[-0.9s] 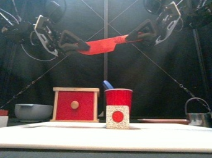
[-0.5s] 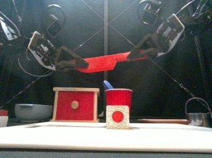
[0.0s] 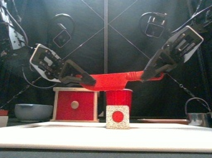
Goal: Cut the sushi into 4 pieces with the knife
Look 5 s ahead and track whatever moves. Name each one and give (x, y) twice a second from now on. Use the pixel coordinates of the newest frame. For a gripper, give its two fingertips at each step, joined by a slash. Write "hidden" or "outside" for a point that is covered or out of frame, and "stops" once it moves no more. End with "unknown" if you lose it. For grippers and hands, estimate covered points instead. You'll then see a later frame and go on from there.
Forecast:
red plastic knife: (116, 80) (119, 96) (120, 97) (121, 103) (122, 113) (122, 109) (122, 103) (122, 96) (123, 109) (123, 115) (122, 101)
robot's left gripper: (83, 85)/(83, 84) (85, 96)/(85, 96) (85, 100)/(84, 99) (84, 104)/(83, 103) (82, 122)/(81, 122) (87, 111)/(86, 111) (86, 87)/(85, 86) (83, 101)/(82, 101) (78, 124)/(77, 124) (80, 127)/(79, 127) (84, 113)/(83, 113)
robot's right gripper: (143, 78)/(143, 78) (144, 93)/(143, 94) (144, 95)/(144, 96) (144, 97)/(143, 97) (145, 112)/(145, 112) (140, 104)/(140, 104) (143, 84)/(143, 84) (145, 93)/(144, 94) (146, 111)/(146, 111) (144, 113)/(144, 113) (142, 106)/(142, 107)

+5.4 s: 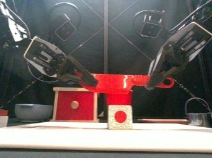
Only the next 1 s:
red plastic knife: (120, 82) (124, 94) (123, 103)
robot's left gripper: (81, 84)/(80, 83) (81, 100)/(80, 99) (78, 109)/(77, 109)
robot's right gripper: (145, 82)/(145, 83) (148, 92)/(148, 93) (148, 102)/(148, 102)

